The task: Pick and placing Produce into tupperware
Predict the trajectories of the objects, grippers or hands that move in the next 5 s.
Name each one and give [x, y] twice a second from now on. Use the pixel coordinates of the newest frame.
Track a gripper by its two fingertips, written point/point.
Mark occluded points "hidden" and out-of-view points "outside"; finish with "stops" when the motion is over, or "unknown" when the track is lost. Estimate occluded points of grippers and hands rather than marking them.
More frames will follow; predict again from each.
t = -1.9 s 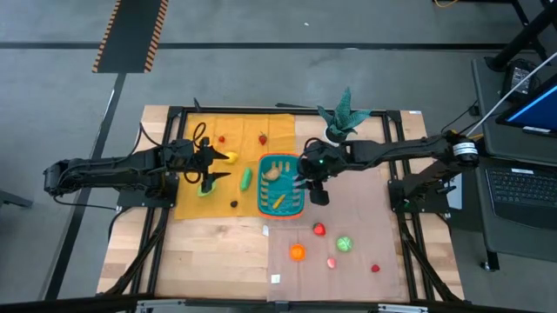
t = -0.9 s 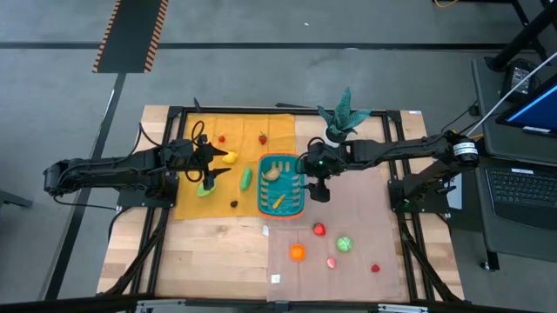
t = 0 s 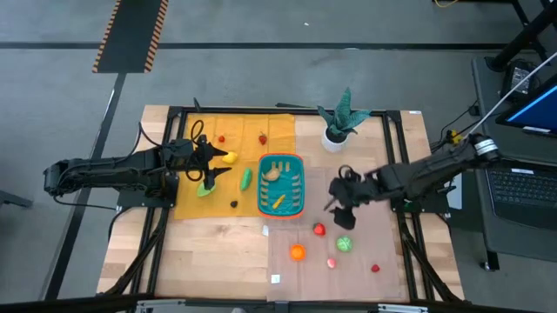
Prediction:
robot's right gripper: [331, 213]/[334, 196] [328, 231]/[334, 214] [319, 238]/[326, 221] [314, 241]/[321, 224] [312, 237]/[320, 222] [314, 235]/[322, 220] stops

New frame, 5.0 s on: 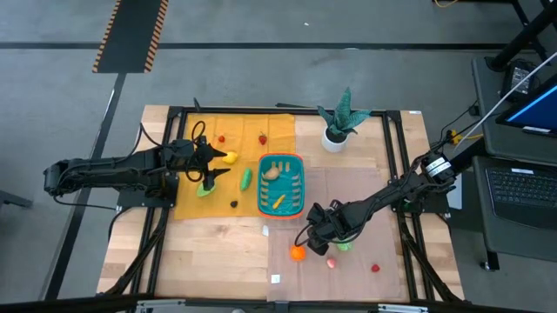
large red strawberry: hidden hidden [319, 202] [314, 197] [312, 194] [312, 187] [298, 173] [289, 170] [286, 173] [282, 183] [281, 188]
robot's right gripper: [316, 233]/[321, 224] [317, 228]/[322, 219] [317, 204]/[322, 194] [310, 202]/[315, 192] [307, 200]/[311, 189] [309, 195]/[312, 184] [294, 179]/[296, 168] [287, 174]/[288, 164] [285, 178]/[286, 168] [279, 189]/[279, 179] [277, 191]/[276, 177]

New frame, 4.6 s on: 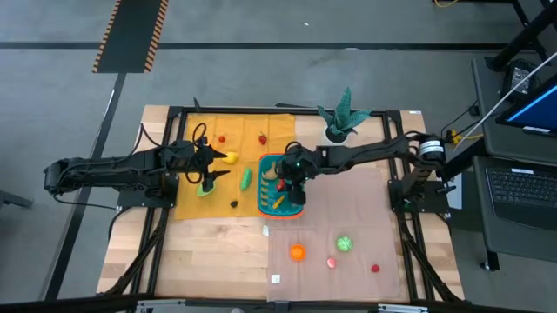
robot's right gripper: [279, 190]/[279, 180] [277, 191]/[276, 177] [293, 186]/[294, 172] [323, 202]/[324, 187] [345, 228]/[345, 212] [352, 251]/[351, 235] [344, 258]/[344, 241] [338, 265]/[338, 248] [343, 256]/[345, 239] stops

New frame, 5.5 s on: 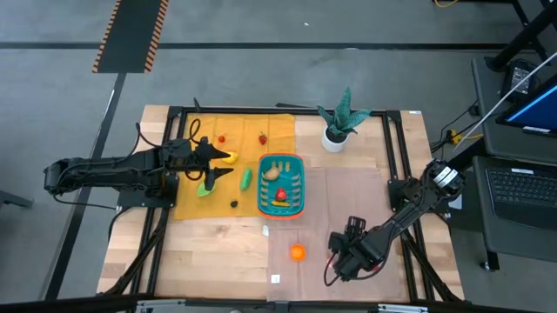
robot's right gripper: [342, 252]/[346, 237] [342, 252]/[345, 236] [342, 250]/[345, 238] [343, 249]/[345, 239] [342, 249]/[344, 239] [342, 249]/[344, 238] [341, 252]/[345, 235] [341, 254]/[345, 233] [338, 252]/[342, 231] [337, 250]/[344, 230] [328, 250]/[344, 236]

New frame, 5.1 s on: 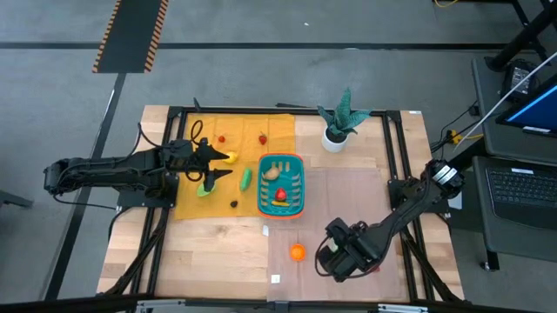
robot's right gripper: [328, 250]/[344, 237] [330, 250]/[349, 239] [330, 251]/[348, 240] [326, 255]/[343, 244] [320, 249]/[337, 237] [318, 242]/[337, 234] [324, 247]/[346, 243] [328, 252]/[350, 249] [321, 258]/[343, 254] stops

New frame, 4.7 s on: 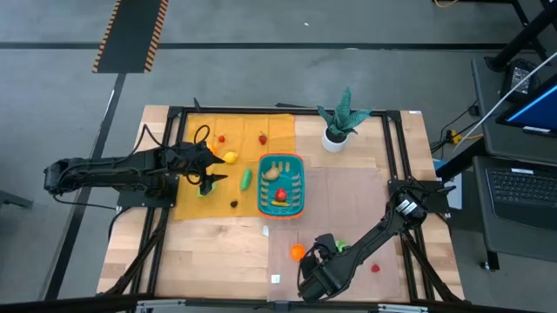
robot's right gripper: [321, 259]/[342, 254] [320, 256]/[342, 252] [327, 252]/[349, 252] [329, 249]/[351, 251] [331, 248]/[352, 252] [333, 247]/[354, 251] [333, 247]/[354, 252] [333, 246]/[351, 250] [334, 246]/[349, 250] [335, 246]/[349, 249] [334, 237]/[348, 239]

